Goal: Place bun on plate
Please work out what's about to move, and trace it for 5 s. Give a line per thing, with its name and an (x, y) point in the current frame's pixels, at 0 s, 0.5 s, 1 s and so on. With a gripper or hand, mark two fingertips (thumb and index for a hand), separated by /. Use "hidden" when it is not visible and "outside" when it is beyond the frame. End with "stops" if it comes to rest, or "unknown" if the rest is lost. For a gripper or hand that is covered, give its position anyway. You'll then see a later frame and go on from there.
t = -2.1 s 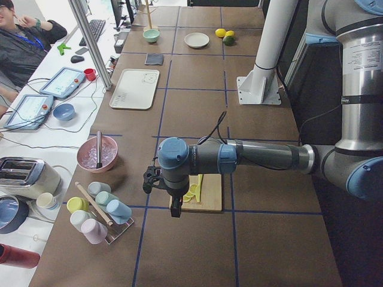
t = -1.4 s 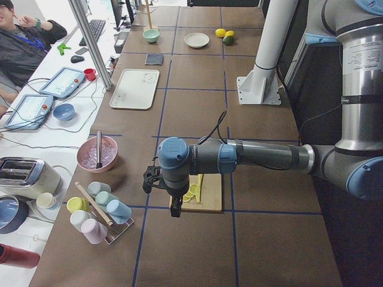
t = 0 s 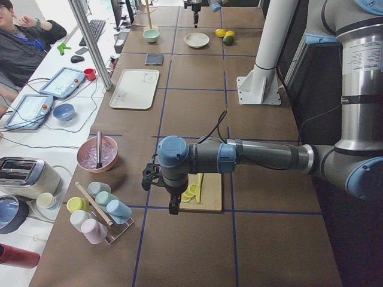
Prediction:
round cream plate: (196, 40) (196, 40) (196, 40) (196, 41) (194, 44) (183, 53) (184, 65) (185, 76) (185, 88) stops
robot's right gripper: (197, 29)/(196, 25) (199, 33)/(198, 29) (200, 36)/(199, 33) (199, 37)/(198, 36) (195, 37)/(195, 36) (185, 47)/(185, 47) (183, 66)/(184, 66) (187, 77)/(187, 76) (190, 79)/(190, 79) (184, 73)/(187, 69) (177, 53)/(178, 48)

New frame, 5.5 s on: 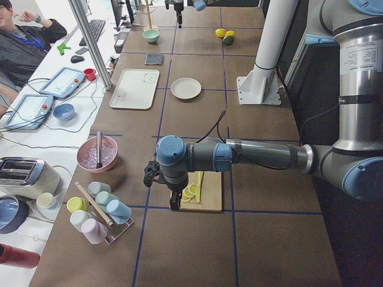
small white bun: hidden hidden hidden hidden hidden hidden (193, 153) (193, 153) (191, 147) (189, 136) (186, 125)
robot's left gripper: (178, 206)/(183, 184) (176, 204)/(181, 183) (160, 196)/(170, 177) (158, 187)/(168, 169) (163, 175)/(171, 158) (170, 161)/(175, 145) (179, 156)/(183, 141) (185, 157)/(189, 144) (188, 160)/(193, 148) (191, 158)/(194, 151) (189, 144)/(190, 139)
robot's right gripper: (181, 29)/(180, 23) (190, 10)/(188, 6) (192, 6)/(191, 2) stops

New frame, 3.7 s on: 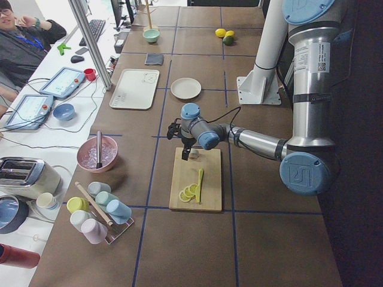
small white bun: (193, 153) (190, 142) (187, 131) (184, 120) (190, 96) (191, 86) (189, 87) (189, 87) (189, 87) hidden hidden
robot's left gripper: (186, 160)/(191, 146) (190, 160)/(194, 148) (192, 154)/(193, 150) (185, 126)/(186, 122) (191, 94)/(191, 91) (193, 86)/(193, 83) (189, 88)/(189, 84) (188, 89)/(188, 82) (184, 91)/(186, 81) (166, 120)/(174, 108) (156, 175)/(166, 157)

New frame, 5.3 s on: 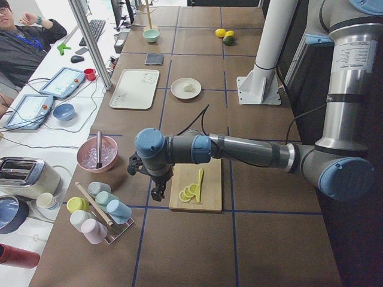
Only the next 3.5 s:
human hand on the left: (13, 100)/(9, 106) (13, 100)/(9, 106) (13, 100)/(9, 106) (12, 94)/(8, 99) (13, 86)/(10, 90) (35, 78)/(34, 79) (57, 69)/(58, 67) (78, 61)/(81, 57)
human hand on the right: (22, 22)/(19, 20) (22, 21)/(19, 20) (21, 21)/(18, 19) (21, 21)/(17, 18) (22, 21)/(18, 18) (32, 22)/(33, 20) (42, 23)/(47, 22) (51, 25)/(60, 25)
robot's left gripper: (163, 198)/(171, 177) (169, 217)/(176, 194) stops

